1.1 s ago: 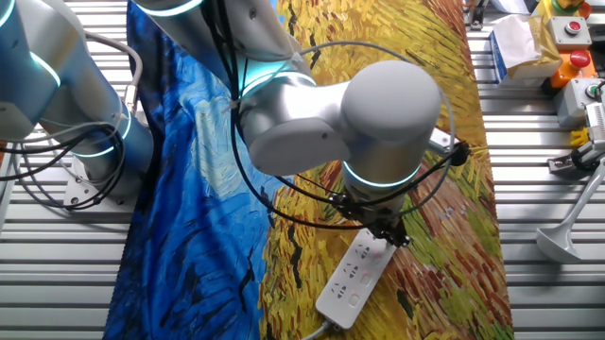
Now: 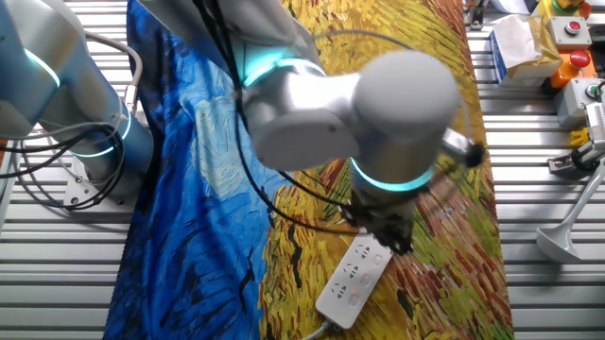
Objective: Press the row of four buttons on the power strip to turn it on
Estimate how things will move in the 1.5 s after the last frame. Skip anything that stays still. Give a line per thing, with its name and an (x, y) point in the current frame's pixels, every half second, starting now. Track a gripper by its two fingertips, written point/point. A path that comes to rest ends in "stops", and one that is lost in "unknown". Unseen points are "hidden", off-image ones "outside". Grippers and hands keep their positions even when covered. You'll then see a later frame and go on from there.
robot gripper: (392, 246)/(398, 249) (393, 243)/(399, 246) (392, 235)/(398, 238) (390, 212)/(396, 215)

